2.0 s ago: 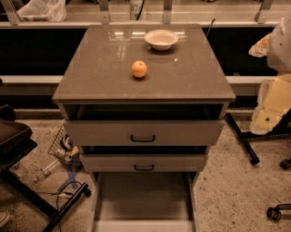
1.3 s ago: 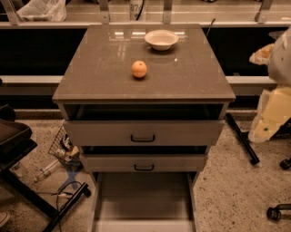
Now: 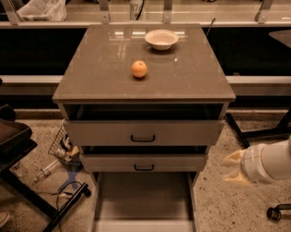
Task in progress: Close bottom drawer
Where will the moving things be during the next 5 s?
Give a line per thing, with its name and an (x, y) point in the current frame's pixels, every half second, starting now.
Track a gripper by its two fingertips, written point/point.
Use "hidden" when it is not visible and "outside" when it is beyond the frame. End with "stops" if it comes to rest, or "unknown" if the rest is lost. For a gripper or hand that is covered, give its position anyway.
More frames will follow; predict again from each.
grey drawer with black handle: (144, 206) (144, 206) (144, 206) (144, 206) (144, 206) (144, 206) (144, 206) (144, 206) (144, 205) (144, 203) (144, 199)
white gripper with yellow fingers: (222, 163)/(223, 179) (219, 181)/(220, 186) (219, 180)/(219, 185) (210, 199)/(210, 204) outside outside outside outside outside outside outside

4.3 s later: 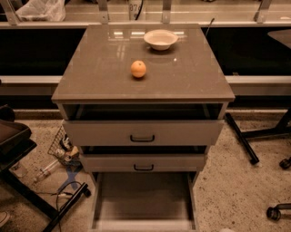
grey drawer with black handle: (144, 204) (144, 200) (144, 196) (144, 192) (144, 188) (144, 185) stops
white gripper with yellow fingers: outside outside outside (149, 214)/(149, 217) (141, 204)/(142, 207) (139, 198)/(139, 201) (136, 191)/(136, 194) (133, 186)/(134, 189) (141, 197)/(141, 200) (149, 212)/(150, 216) (148, 215)/(148, 218)

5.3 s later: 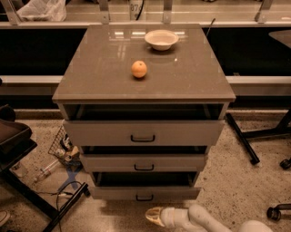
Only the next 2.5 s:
white gripper with yellow fingers: (146, 213)/(146, 217) (146, 203)/(147, 205) (147, 196)/(147, 199) (148, 194)/(148, 197) (146, 194)/(147, 197) (147, 193)/(146, 211)

